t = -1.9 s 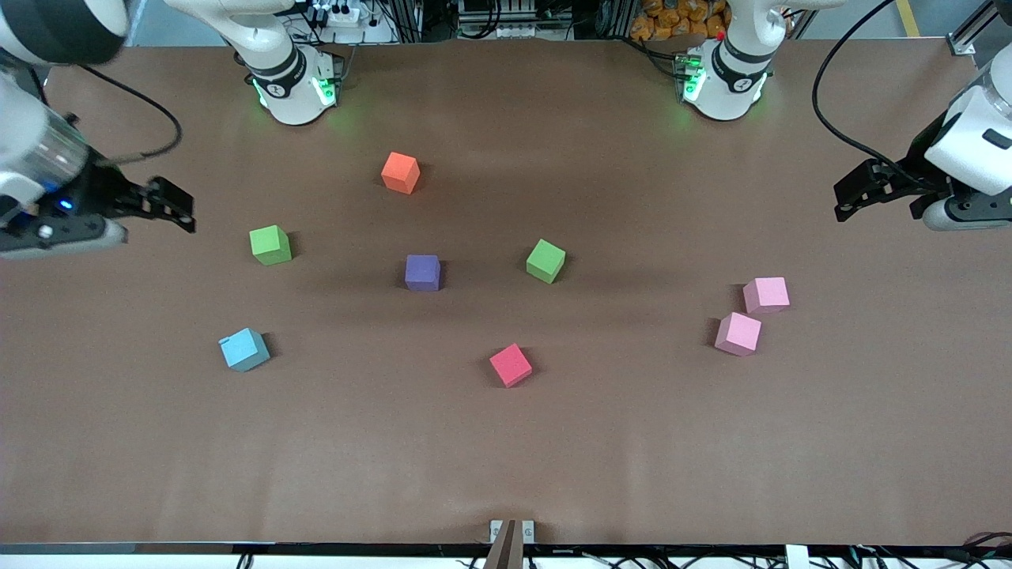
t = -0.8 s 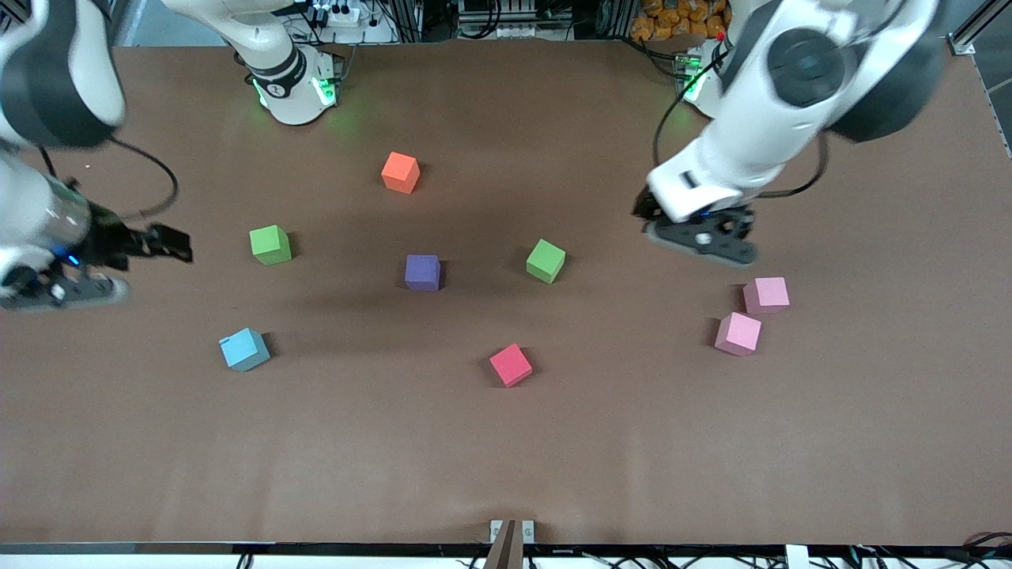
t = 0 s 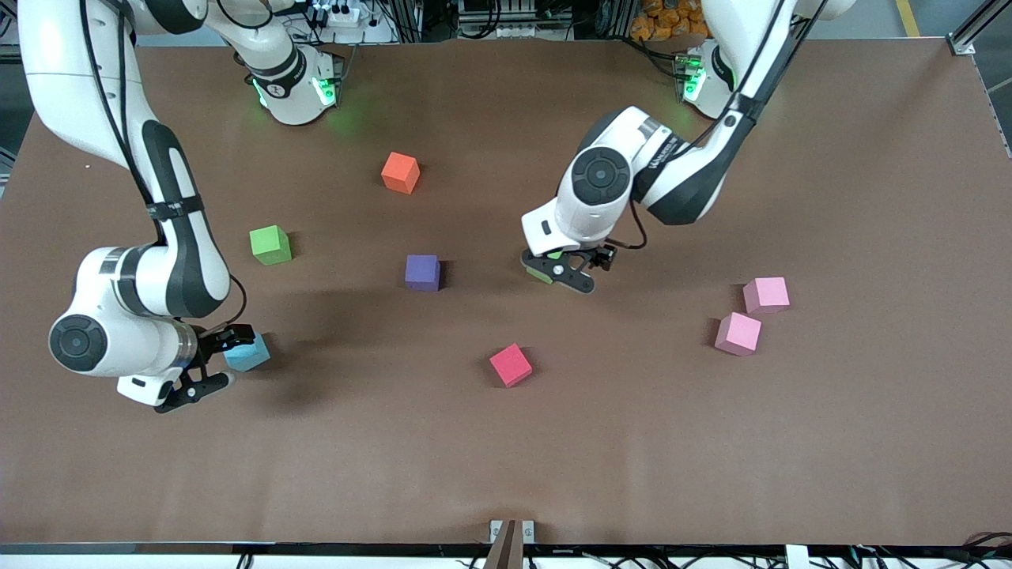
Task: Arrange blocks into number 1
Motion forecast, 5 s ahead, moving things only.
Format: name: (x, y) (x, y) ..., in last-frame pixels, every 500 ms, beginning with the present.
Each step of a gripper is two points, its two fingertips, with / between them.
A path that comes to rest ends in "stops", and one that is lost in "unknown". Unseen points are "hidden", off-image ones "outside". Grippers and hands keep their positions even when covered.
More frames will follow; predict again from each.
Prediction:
green cube: (546, 261) (546, 261) (545, 260) (542, 252) (539, 244) (521, 218) (504, 187) (499, 164) (493, 151) stops
light blue cube: (243, 349) (244, 349) (245, 351) (248, 350) (251, 349) (256, 348) (273, 343) (297, 339) (310, 337) (313, 337) (329, 324)
robot's left gripper: (547, 244)/(589, 263) (523, 247)/(562, 264) (520, 252)/(558, 268) (526, 251)/(559, 264) (519, 249)/(545, 251) (498, 211)/(522, 209) (487, 178)/(512, 177) (485, 157)/(509, 155) (475, 142)/(499, 141) (479, 144)/(502, 142) (469, 147)/(506, 143)
robot's right gripper: (207, 359)/(249, 340) (217, 359)/(258, 341) (226, 355)/(265, 338) (230, 349)/(264, 336) (238, 348)/(263, 338) (241, 348)/(267, 338) (258, 341)/(285, 333) (285, 335)/(314, 329) (297, 331)/(326, 326) stops

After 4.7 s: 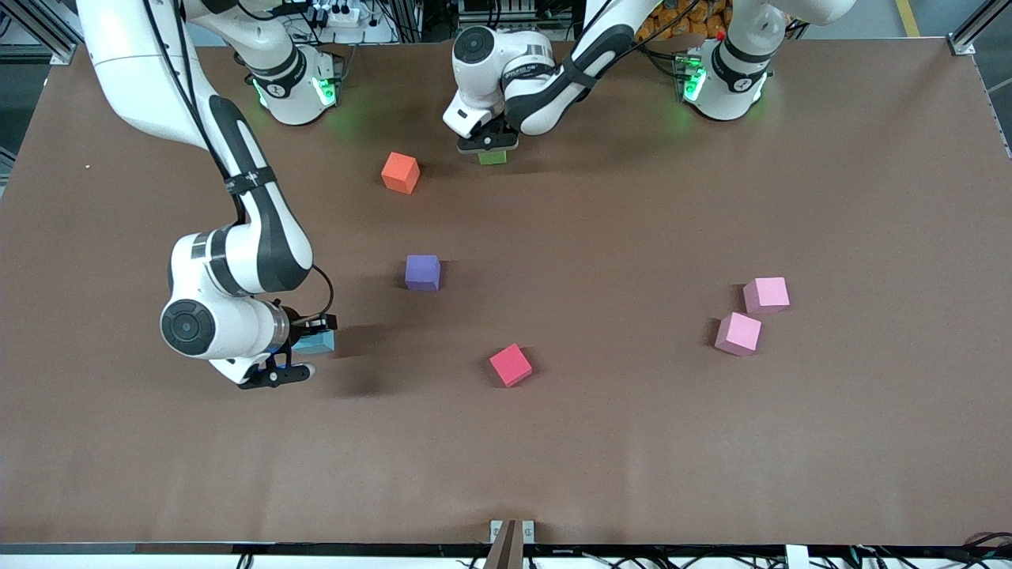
light blue cube: (313, 337) (336, 318) (359, 300) (394, 274) (438, 243) (477, 215) (481, 202) (483, 195) (490, 182) (492, 177) (493, 172)
robot's left gripper: (478, 144)/(502, 142) (464, 150)/(501, 146) (487, 195)/(530, 190) (555, 288)/(599, 279) (554, 337)/(596, 325) (536, 354)/(578, 340) (516, 365)/(557, 351) (498, 370)/(537, 354) (496, 373)/(534, 358) (494, 376)/(530, 360) (492, 383)/(527, 366)
robot's right gripper: (299, 330)/(328, 326) (299, 327)/(328, 322) (319, 301)/(348, 296) (400, 261)/(428, 256) (445, 224)/(473, 221) (465, 210)/(491, 207) (469, 197)/(494, 195) (472, 190)/(497, 189) (478, 177)/(502, 176) (481, 170)/(505, 170) (483, 166)/(507, 166)

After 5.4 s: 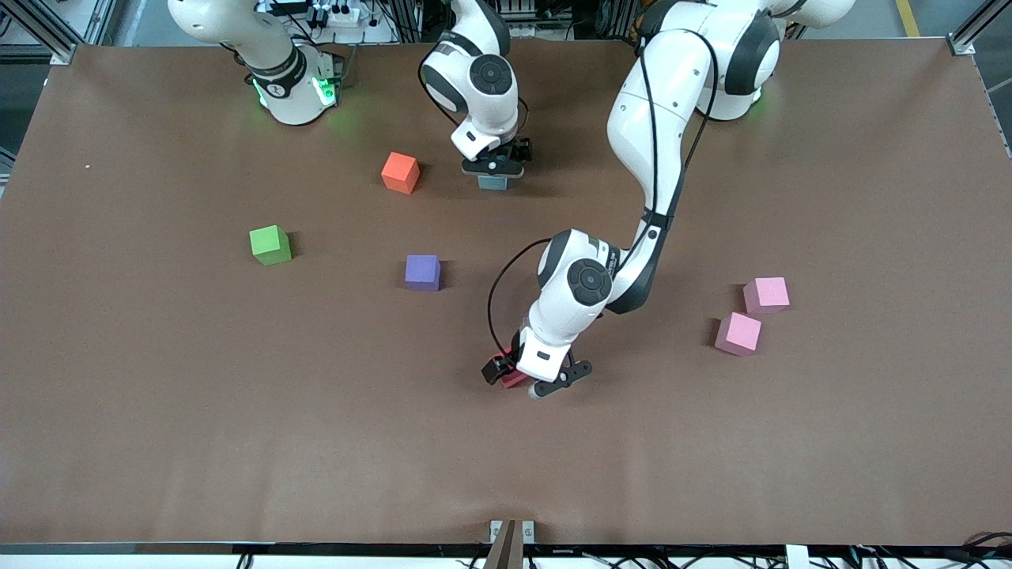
red cube: (511, 365) (509, 368) (504, 359) (501, 327) hidden (501, 243) (499, 237) (496, 228) (493, 220) (494, 214) (495, 211)
purple cube: (422, 272) (422, 272) (422, 272) (422, 272) (422, 272) (402, 285) (403, 288) (414, 286) (423, 284) (429, 282) (436, 279)
robot's left gripper: (491, 381)/(525, 365) (492, 380)/(519, 368) (490, 379)/(515, 368) (496, 331)/(522, 323) (486, 285)/(512, 281) (483, 255)/(508, 253) (485, 234)/(510, 235) (484, 226)/(508, 228) (478, 219)/(502, 223) (480, 213)/(503, 217) (483, 210)/(505, 213)
robot's right gripper: (480, 161)/(517, 163) (471, 200)/(510, 204) (419, 247)/(461, 247) (395, 278)/(437, 274) (396, 282)/(436, 279) (395, 290)/(422, 287) (356, 308)/(383, 303) (386, 300)/(412, 295) (409, 293)/(436, 289) (413, 291)/(440, 288) (419, 286)/(446, 284)

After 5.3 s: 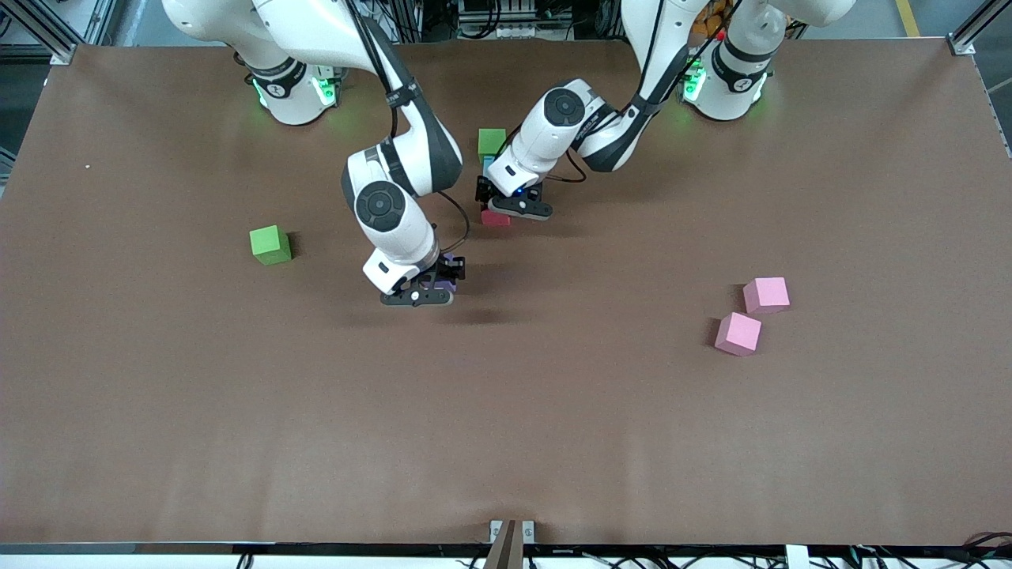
purple cube: (441, 277) (455, 270) (465, 267) hidden hidden hidden hidden hidden hidden (495, 217) (495, 217)
robot's left gripper: (482, 209)/(505, 213) (476, 207)/(511, 212) (489, 214)/(527, 219) (568, 240)/(607, 234) (647, 275)/(688, 270) (688, 289)/(731, 289) (692, 290)/(736, 292) (693, 283)/(737, 287) (719, 307)/(765, 319) (729, 333)/(774, 351) (724, 336)/(766, 355)
robot's right gripper: (426, 282)/(453, 280) (440, 275)/(467, 274) (445, 274)/(471, 274) (489, 249)/(515, 249) (497, 239)/(522, 238) (494, 235)/(519, 234) (477, 243)/(503, 242) (481, 230)/(506, 228) (475, 222)/(513, 222) (450, 244)/(492, 247) (363, 271)/(408, 269)

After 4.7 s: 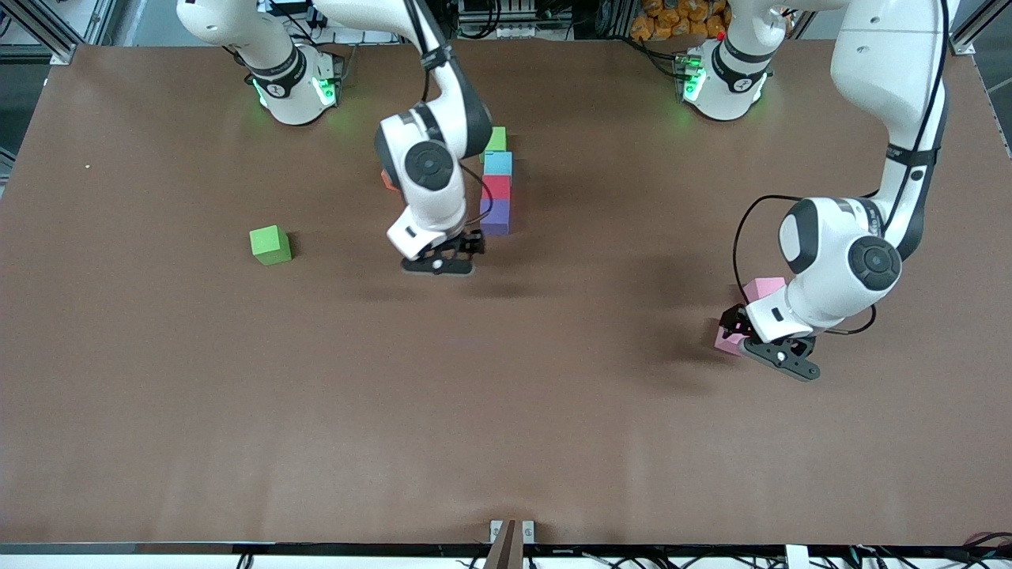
pink cube: (737, 333) (737, 333) (737, 333) (725, 332) (658, 319) (585, 297) hidden hidden hidden hidden hidden
robot's left gripper: (727, 337)/(770, 356) (724, 336)/(765, 354) (724, 333)/(757, 348) (720, 332)/(744, 341) (646, 322)/(672, 325) (561, 292)/(586, 290) (506, 266)/(530, 264) (486, 257)/(510, 255) (484, 252)/(508, 251) (482, 250)/(506, 250) (473, 248)/(511, 247)
robot's right gripper: (425, 253)/(468, 255) (329, 281)/(375, 276) (246, 302)/(291, 294) (236, 307)/(280, 297) (253, 310)/(294, 299) (249, 312)/(288, 300) (238, 309)/(281, 296) (213, 292)/(260, 278) (186, 279)/(239, 265) (138, 263)/(197, 248) (100, 239)/(165, 226)

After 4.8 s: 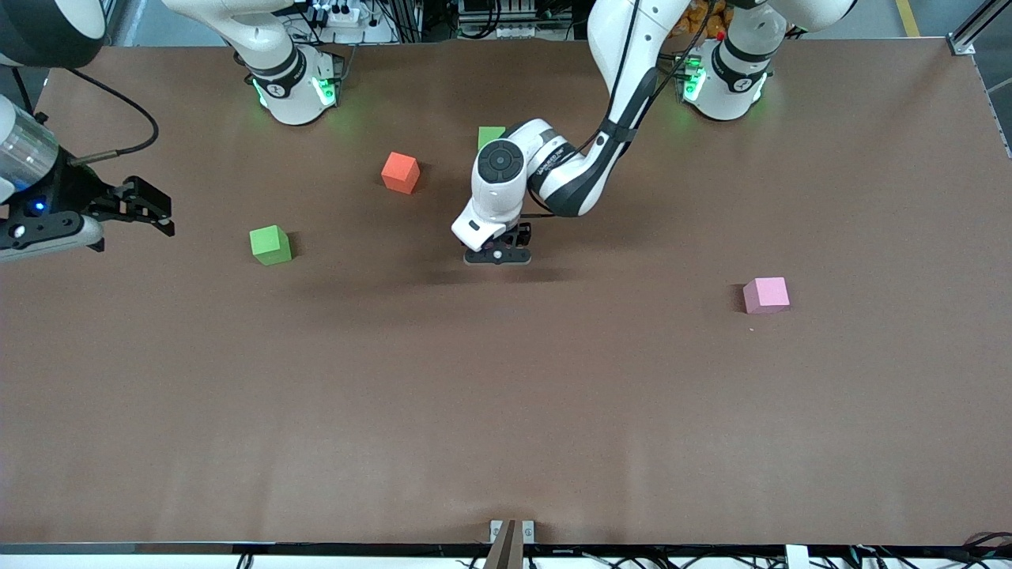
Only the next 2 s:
robot's left gripper: (477, 248)/(508, 247) (468, 262)/(510, 261) (570, 282)/(619, 270) (751, 271)/(810, 268) (832, 245)/(894, 241)
robot's right gripper: (107, 246)/(172, 232) (82, 224)/(150, 213) (76, 223)/(144, 213) (72, 220)/(139, 211) (67, 220)/(134, 212)

